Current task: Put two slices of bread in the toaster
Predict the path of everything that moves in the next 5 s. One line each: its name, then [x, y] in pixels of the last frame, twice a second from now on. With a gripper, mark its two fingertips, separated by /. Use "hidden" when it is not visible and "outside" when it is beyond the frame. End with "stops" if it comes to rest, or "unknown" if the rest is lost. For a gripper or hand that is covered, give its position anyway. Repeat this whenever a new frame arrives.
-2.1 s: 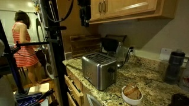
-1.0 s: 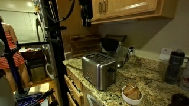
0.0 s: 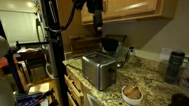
gripper: [100, 36]/[98, 35] [105, 50]/[104, 46] [110, 66]/[110, 57] [115, 77]/[113, 65] [115, 76]/[113, 65] [119, 74]/[115, 64] [127, 86]/[122, 74] [136, 101]/[130, 84] [138, 99]/[132, 84] [136, 100]/[130, 85] [135, 100]/[128, 86]

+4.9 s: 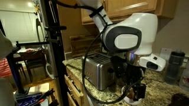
gripper: [135, 100]/[128, 85] [135, 100]/[128, 88] [135, 100]/[129, 89] [135, 100]/[130, 90] [133, 96]/[131, 93] [137, 94]/[134, 90] [146, 89]/[144, 86] [146, 86]/[145, 84] [145, 89]/[140, 81] [144, 92]/[136, 80] [142, 98]/[135, 85]

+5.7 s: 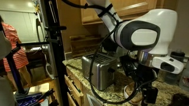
bread slice: [136, 95] [136, 95] [136, 95] [136, 95] [136, 95] [136, 96] [137, 96] [139, 95] [140, 94] [142, 93] [144, 86]
bread slice: [133, 90] [133, 90] [133, 90] hidden [133, 90] [133, 90] [134, 91] [135, 92] [137, 93] [138, 93] [139, 93]
white bowl: [134, 95] [134, 95] [134, 95] [134, 95] [134, 95] [134, 95] [135, 95] [137, 96] [138, 96] [140, 97] [140, 97]
gripper: [143, 105]/[136, 89] outside/[139, 91] outside/[140, 93] outside/[139, 94] outside/[139, 90] outside/[139, 91] [142, 104]/[139, 97] [141, 102]/[140, 99] [142, 101]/[142, 100] [147, 97]/[146, 96] [151, 90]/[150, 89]

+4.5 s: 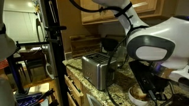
bread slice: [143, 93] [144, 86] [144, 78] [142, 69] [137, 60] [128, 53] [122, 51] [118, 50] [114, 49] [109, 48] [105, 48]
gripper: [148, 97]/[147, 95] [151, 90]/[150, 88] [149, 80]/[148, 79] [146, 69]/[145, 68] [140, 56]/[140, 55] [129, 51]/[129, 50] [122, 48]/[122, 48] [117, 47]/[117, 47] [114, 46]/[114, 46] [108, 45]/[108, 45] [105, 46]/[106, 45]

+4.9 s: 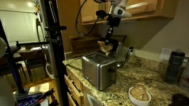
bread slice: [106, 47] [104, 49] [102, 51] [101, 53] [101, 52] [101, 52] [102, 52] [102, 53] [103, 54] stops
gripper: [106, 45]/[106, 45] [104, 47]/[104, 47] [102, 50]/[102, 49] [101, 52]/[102, 51] [102, 50]/[102, 50] [102, 50]/[102, 50] [103, 50]/[103, 50] [103, 51]/[103, 50] [104, 53]/[104, 52] [106, 54]/[106, 53] [105, 54]/[105, 54]

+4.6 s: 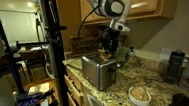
bread slice: [105, 55] [104, 55] [103, 55] [102, 55] [102, 55] [100, 61] stops
gripper: [106, 54]/[106, 53] [105, 54]/[105, 54] [103, 53]/[104, 53] [104, 54]/[104, 53] [104, 54]/[105, 51] [105, 54]/[106, 50] [107, 54]/[108, 50] [116, 54]/[116, 50] [123, 54]/[121, 50] [128, 59]/[126, 54] [131, 66]/[129, 60]

